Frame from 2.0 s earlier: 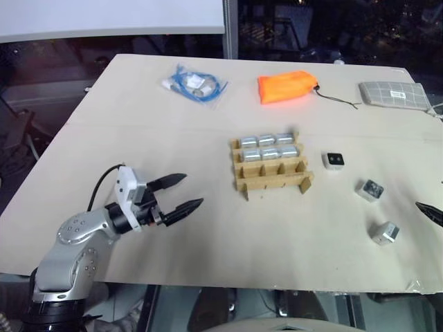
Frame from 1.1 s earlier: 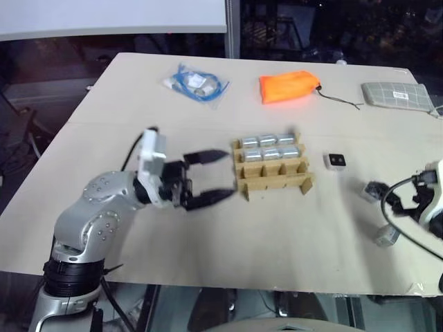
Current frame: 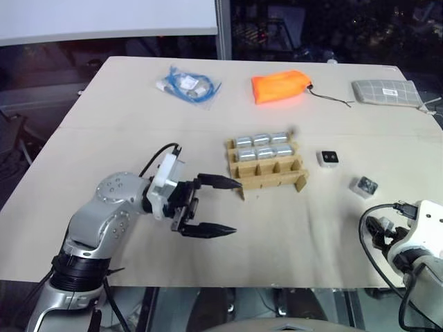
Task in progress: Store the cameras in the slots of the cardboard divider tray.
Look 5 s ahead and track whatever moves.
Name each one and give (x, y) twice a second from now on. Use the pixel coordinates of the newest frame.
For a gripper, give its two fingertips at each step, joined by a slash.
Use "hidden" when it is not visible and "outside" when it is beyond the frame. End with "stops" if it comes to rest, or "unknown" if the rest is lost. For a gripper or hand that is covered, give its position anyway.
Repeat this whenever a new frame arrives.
small silver cube camera: (383, 227) (381, 225) (334, 197) (275, 161) (257, 161) (252, 169) (251, 172) stops
silver cube camera with film-covered face: (365, 187) (365, 187) (365, 187) (365, 187) hidden hidden hidden (368, 188) (368, 188) (366, 188) (333, 174)
left gripper: (242, 185)/(237, 230) (239, 186)/(237, 230) (225, 188)/(228, 229) (208, 191)/(217, 229) (194, 193)/(209, 227) (184, 196)/(201, 229) (188, 191)/(206, 224) (200, 181)/(217, 214) (209, 176)/(223, 209) (211, 178)/(224, 211) (223, 166)/(238, 189)
right gripper: (367, 219)/(397, 229) (372, 221)/(391, 228) (325, 198)/(338, 195) (266, 168)/(272, 155) (250, 168)/(252, 153) (249, 175)/(249, 160) (283, 165)/(292, 151) (339, 147)/(368, 135) (353, 179)/(380, 179) (355, 188)/(375, 185) (323, 180)/(341, 169)

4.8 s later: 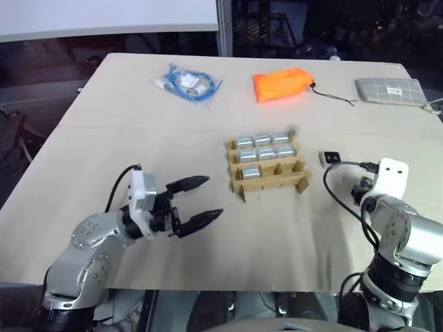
silver cube camera with film-covered face: (365, 186) (284, 156) (271, 161) (264, 146) (272, 142) (276, 156) (273, 163) (271, 166) stops
silver cube camera with black face: (330, 160) hidden (330, 159) hidden (334, 159) (335, 160) (334, 159) (331, 157) (331, 156) (333, 155) (310, 151)
left gripper: (210, 178)/(224, 210) (242, 149)/(260, 158) (262, 157)/(270, 163) (266, 144)/(271, 148) (275, 138)/(280, 146) (279, 149)/(283, 161) (275, 155)/(278, 168) (279, 131)/(285, 153) (261, 135)/(271, 160) (238, 146)/(251, 174) (247, 147)/(257, 166)
right gripper: (354, 187)/(374, 183) (276, 169)/(291, 147) (264, 175)/(276, 150) (268, 180)/(285, 148) (299, 189)/(324, 156) (327, 188)/(352, 156) (335, 181)/(358, 147) (332, 169)/(355, 141) (329, 164)/(349, 143) (327, 161)/(343, 147) (303, 160)/(316, 143)

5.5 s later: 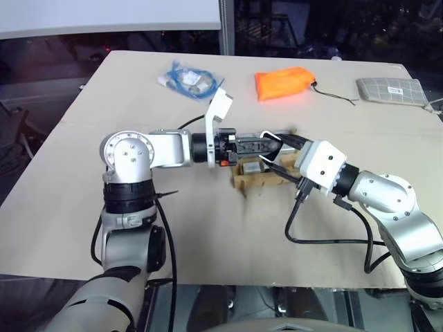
silver cube camera with black face: (271, 146) (278, 138) (290, 145) (296, 155) (296, 158) (297, 162) (298, 163) (300, 159) (300, 155) (299, 152) (299, 156)
left gripper: (276, 142)/(281, 145) (282, 133)/(286, 138) (294, 139)/(298, 148) (301, 147)/(304, 160) (301, 148)/(304, 165) (302, 149)/(304, 173) (302, 152)/(302, 171) (303, 152)/(303, 164) (303, 147)/(305, 159) (301, 144)/(304, 154) (300, 148)/(304, 156)
right gripper: (262, 160)/(274, 134) (287, 166)/(305, 136) (325, 173)/(347, 141) (339, 177)/(362, 146) (339, 178)/(362, 148) (339, 177)/(364, 146) (338, 177)/(363, 146) (337, 177)/(361, 147) (336, 178)/(361, 148) stops

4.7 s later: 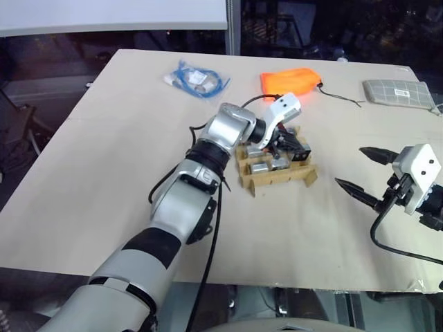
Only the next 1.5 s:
silver cube camera with black face: (300, 151) (299, 159) (296, 161) (294, 161)
left gripper: (301, 143)/(305, 151) (300, 151)/(304, 160) (288, 112)/(303, 125) (255, 100)/(275, 111)

